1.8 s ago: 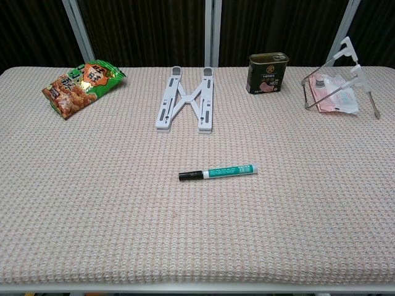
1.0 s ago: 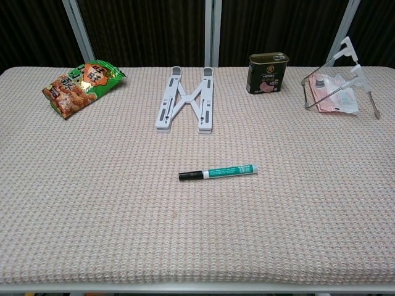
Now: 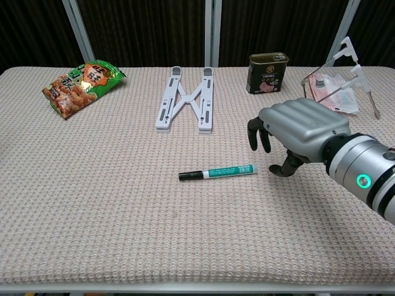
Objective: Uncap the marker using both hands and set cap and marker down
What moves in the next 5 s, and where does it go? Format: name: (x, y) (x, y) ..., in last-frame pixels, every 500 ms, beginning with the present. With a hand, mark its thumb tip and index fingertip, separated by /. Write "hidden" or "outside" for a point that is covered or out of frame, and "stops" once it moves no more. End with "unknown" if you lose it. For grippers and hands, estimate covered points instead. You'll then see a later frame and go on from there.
green and white marker: (228, 171) (228, 171) (228, 172) (230, 172) (237, 154) (239, 109) (227, 76) (204, 67) (180, 67) (175, 67) (171, 71)
black marker cap: (191, 176) (191, 176) (192, 176) (194, 178) (200, 162) (201, 111) (189, 75) (166, 65) (142, 66) (137, 68) (133, 73)
left robot hand: outside outside outside outside outside outside (44, 92)/(59, 52) (54, 85)/(66, 49) (72, 77)/(77, 45) (89, 80)/(90, 51) (104, 84)/(105, 59)
right robot hand: (270, 168)/(254, 149) (256, 173)/(241, 156) (246, 177)/(233, 163) (245, 178)/(233, 165) (250, 158)/(241, 146) (252, 116)/(244, 102) (240, 86)/(235, 71) (218, 78)/(213, 62) (196, 78)/(190, 62) (192, 77)/(185, 62) (188, 82)/(180, 66)

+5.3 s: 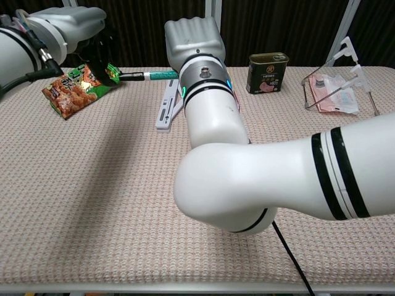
green and white marker: (169, 75) (170, 75) (169, 75) (170, 78) (170, 79) (185, 77) (220, 81) (277, 113) (270, 141) (266, 143) (266, 143)
black marker cap: (131, 76) (133, 77) (132, 78) (133, 81) (134, 81) (117, 82) (93, 89) (84, 112) (98, 148) stops
left robot hand: (114, 84)/(114, 63) (123, 88)/(121, 71) (127, 89)/(124, 75) (129, 90)/(126, 78) (129, 89)/(126, 78) (112, 90)/(109, 79) (87, 96)/(84, 86) (76, 119)/(75, 101) (68, 142)/(78, 102) (19, 124)/(27, 73) outside
right robot hand: (185, 84)/(177, 70) (186, 84)/(178, 70) (186, 85)/(178, 70) (187, 88)/(178, 73) (187, 89)/(179, 75) (202, 88)/(195, 73) (237, 91)/(232, 76) (294, 122)/(287, 105) (299, 143)/(288, 111) (345, 126)/(329, 75) outside

